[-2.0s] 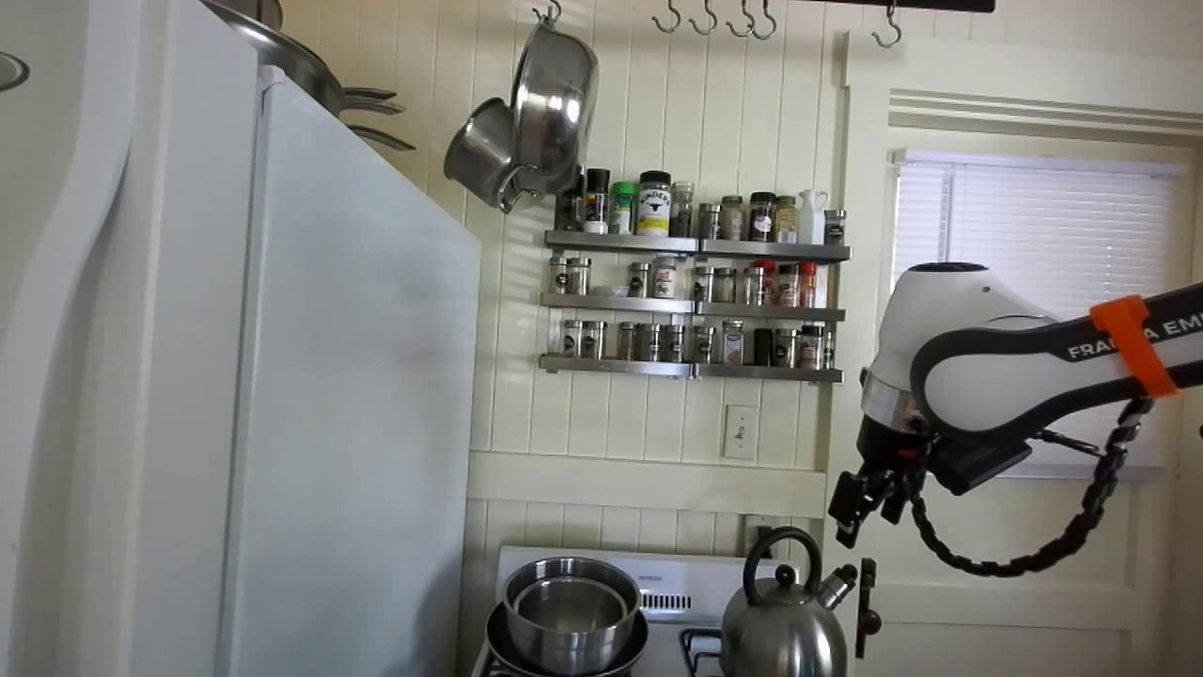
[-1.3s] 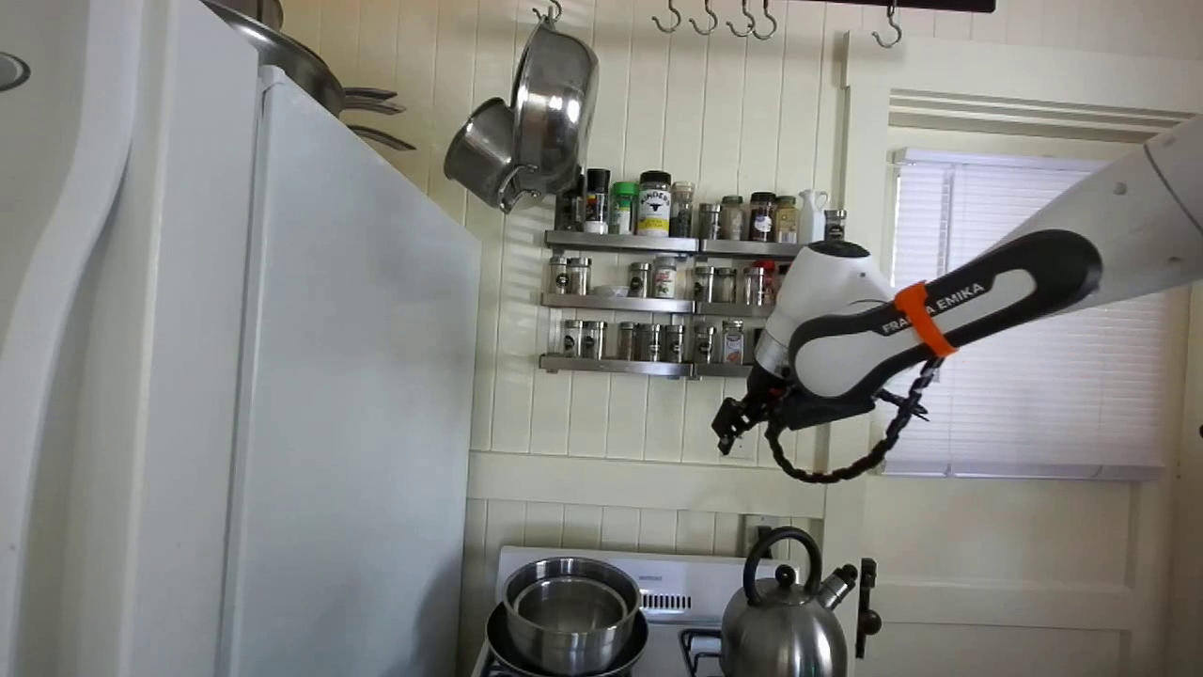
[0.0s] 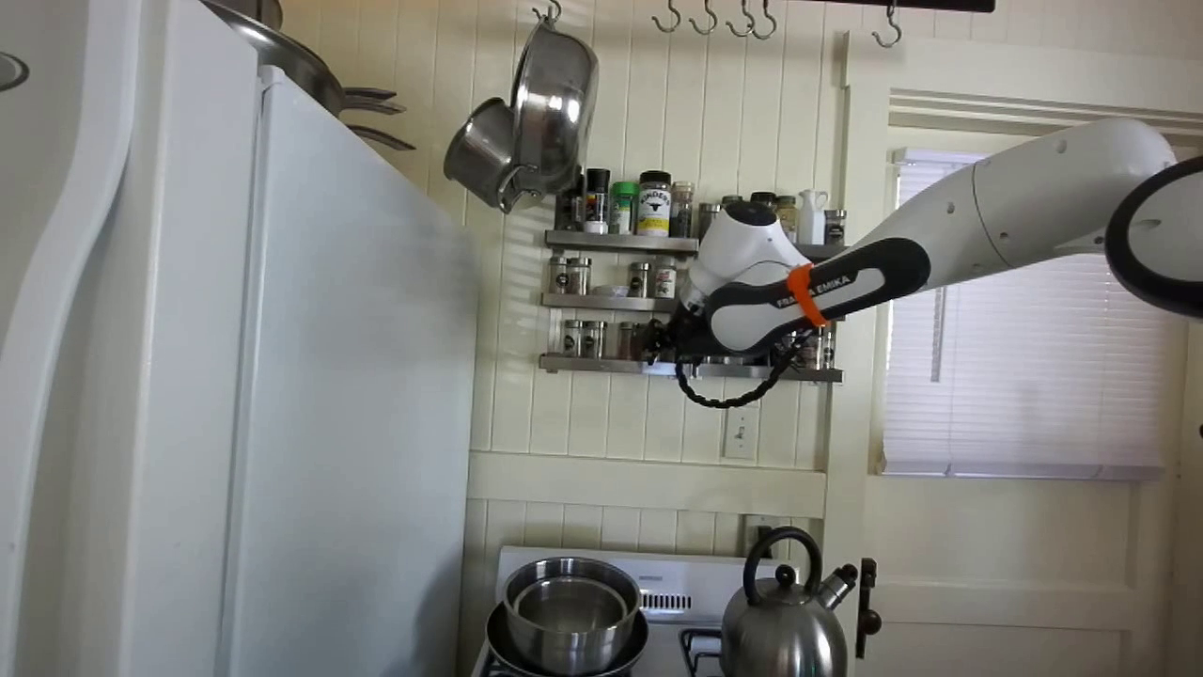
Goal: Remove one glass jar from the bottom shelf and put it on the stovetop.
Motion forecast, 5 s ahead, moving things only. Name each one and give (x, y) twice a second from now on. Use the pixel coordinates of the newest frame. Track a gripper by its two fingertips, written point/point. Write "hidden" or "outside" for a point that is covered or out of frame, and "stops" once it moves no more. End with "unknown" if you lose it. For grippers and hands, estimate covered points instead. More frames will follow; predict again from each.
gripper: (693, 362)/(651, 362) (679, 356)/(638, 355) (665, 354)/(625, 353) (658, 347)/(618, 346) (658, 345)/(618, 344) (660, 340)/(620, 339) (647, 340)/(623, 340) (647, 339)/(625, 340) (657, 342)/(631, 343) (666, 347)/(635, 349) (670, 353)/(634, 355)

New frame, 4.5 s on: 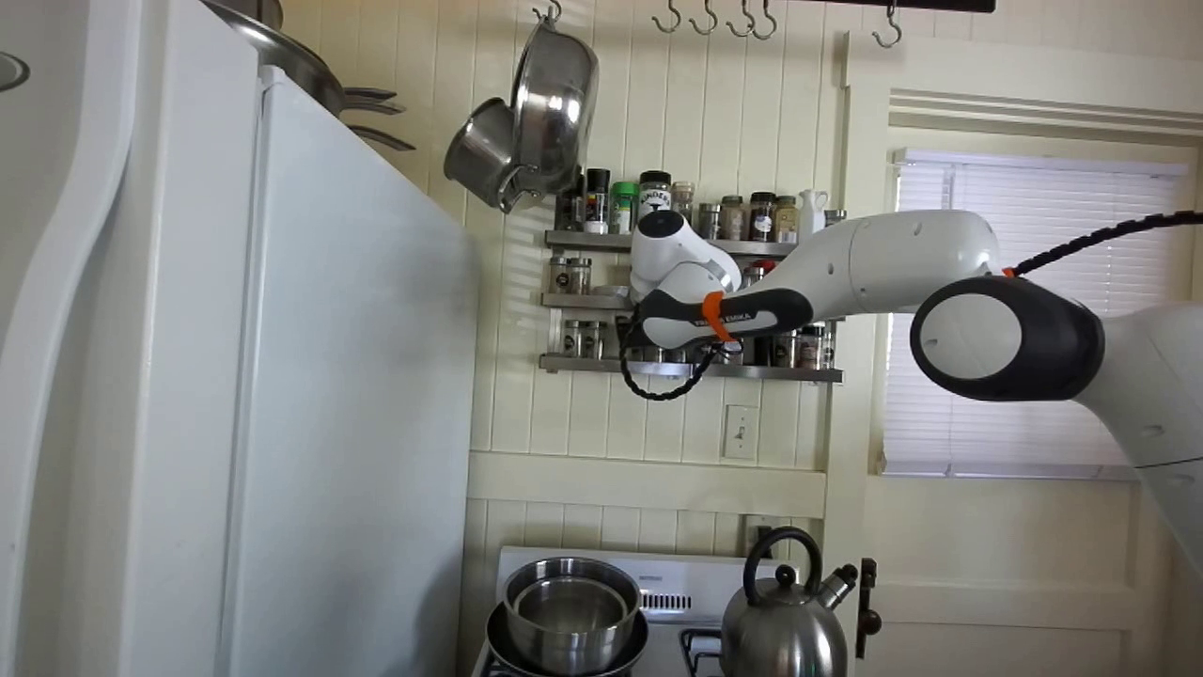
glass spice jar: (649, 342) (649, 342) (649, 342) (649, 342) (649, 342) (651, 342) (654, 342) (656, 342) (648, 343) (633, 348) (618, 353)
gripper: (666, 347)/(635, 349) (670, 353)/(633, 355) (676, 343)/(635, 345) (672, 336)/(632, 338) (670, 336)/(631, 337) (663, 339)/(641, 340) (662, 339)/(641, 340) (658, 334)/(637, 338) (650, 327)/(629, 334) (638, 337)/(617, 343) (626, 342)/(606, 342)

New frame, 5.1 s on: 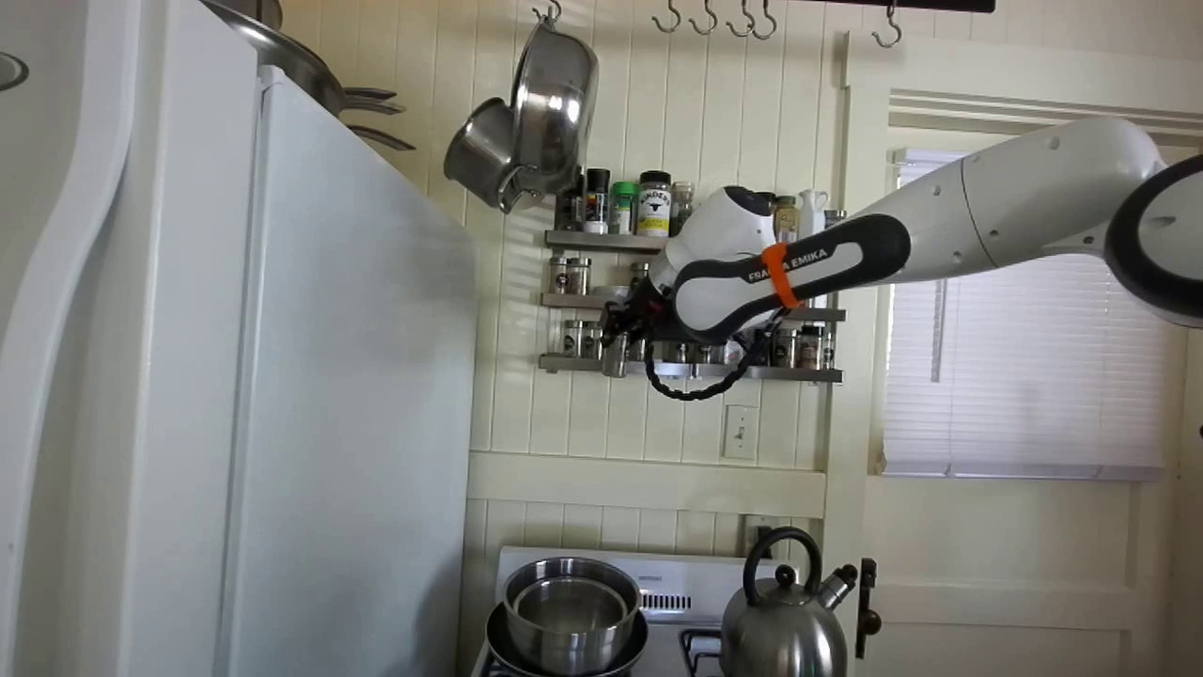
glass spice jar: (617, 354) (611, 396) (606, 438) (604, 449) (628, 513) (661, 558) (654, 572) (656, 592) (658, 612) (656, 651) hidden
gripper: (624, 345)/(604, 344) (572, 398)/(549, 392) (616, 438)/(594, 431) (609, 442)/(587, 435) (634, 499)/(610, 501) (673, 542)/(647, 544) (665, 548)/(637, 549) (672, 558)/(644, 560) (668, 589)/(640, 590) (667, 641)/(637, 645) outside

